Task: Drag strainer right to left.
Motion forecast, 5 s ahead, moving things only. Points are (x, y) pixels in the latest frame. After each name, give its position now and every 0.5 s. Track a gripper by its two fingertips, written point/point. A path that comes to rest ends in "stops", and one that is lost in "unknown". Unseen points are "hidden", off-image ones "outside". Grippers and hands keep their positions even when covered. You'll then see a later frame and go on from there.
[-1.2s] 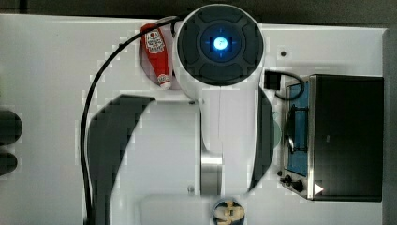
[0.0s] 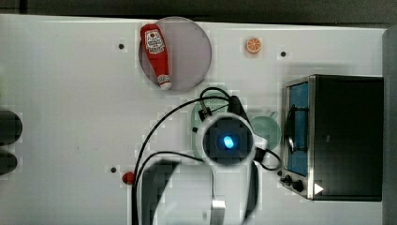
green oval strainer: (217, 133) (217, 133) (217, 133) (212, 133) (193, 134) (170, 135) (150, 135) (130, 135) (109, 131) (96, 129) (86, 130)
gripper: (221, 152)/(208, 122) (210, 156)/(206, 130) (210, 145)/(208, 119) (195, 153)/(194, 128) (178, 150)/(176, 126) (150, 152)/(150, 126) (128, 153)/(129, 127) (110, 150)/(111, 125) (89, 146)/(90, 121) (75, 143)/(75, 118) (69, 147)/(69, 122)

